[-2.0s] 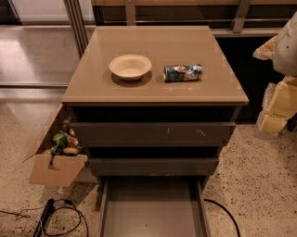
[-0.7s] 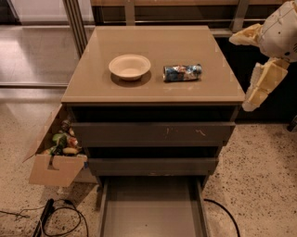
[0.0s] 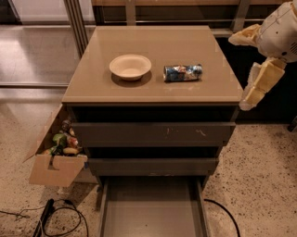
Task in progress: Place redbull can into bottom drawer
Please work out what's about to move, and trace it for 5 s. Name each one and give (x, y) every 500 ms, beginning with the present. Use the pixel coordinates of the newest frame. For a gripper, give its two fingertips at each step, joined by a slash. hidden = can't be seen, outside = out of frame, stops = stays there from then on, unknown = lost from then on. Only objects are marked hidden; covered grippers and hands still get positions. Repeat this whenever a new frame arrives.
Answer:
robot gripper with yellow fingers: (230, 40)/(245, 107) (230, 31)/(232, 91) (227, 30)/(223, 84) (221, 34)/(216, 80) (216, 37)/(211, 80) (209, 38)/(205, 80) (200, 41)/(197, 81) (194, 42)/(194, 81) (191, 48)/(191, 81) (188, 56)/(189, 79) (186, 64)/(187, 78)

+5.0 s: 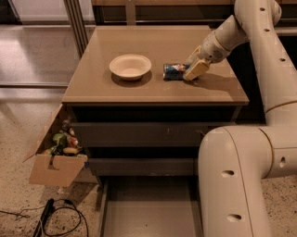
blue and silver Red Bull can: (182, 72) (182, 69) (182, 67) (186, 62) (200, 52) (214, 43) (219, 40) (226, 50) (246, 71) (227, 117) (217, 140)
robot gripper with yellow fingers: (186, 64)/(187, 78) (185, 62)/(187, 76) (185, 60)/(187, 74) (190, 55)/(191, 70) (204, 44)/(206, 62) (219, 34)/(221, 53) (225, 31)/(226, 50) (231, 40)/(234, 63) (251, 59)/(253, 87) (232, 103)/(237, 130) (222, 125)/(227, 152)

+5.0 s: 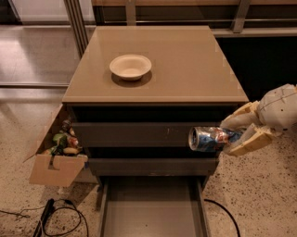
blue and silver Red Bull can: (217, 140) (205, 146) (186, 161) (171, 176) (167, 184) (163, 186) (152, 195) (148, 200) (148, 203) (147, 204) (146, 205)
robot gripper with yellow fingers: (222, 125)/(227, 152) (210, 133)/(214, 158) (192, 150)/(194, 171) (178, 168)/(178, 186) (174, 177)/(172, 194) (171, 180)/(168, 197) (160, 189)/(157, 205) (156, 195)/(153, 209) (156, 198)/(152, 212) (155, 200)/(151, 212) (154, 202)/(149, 213)

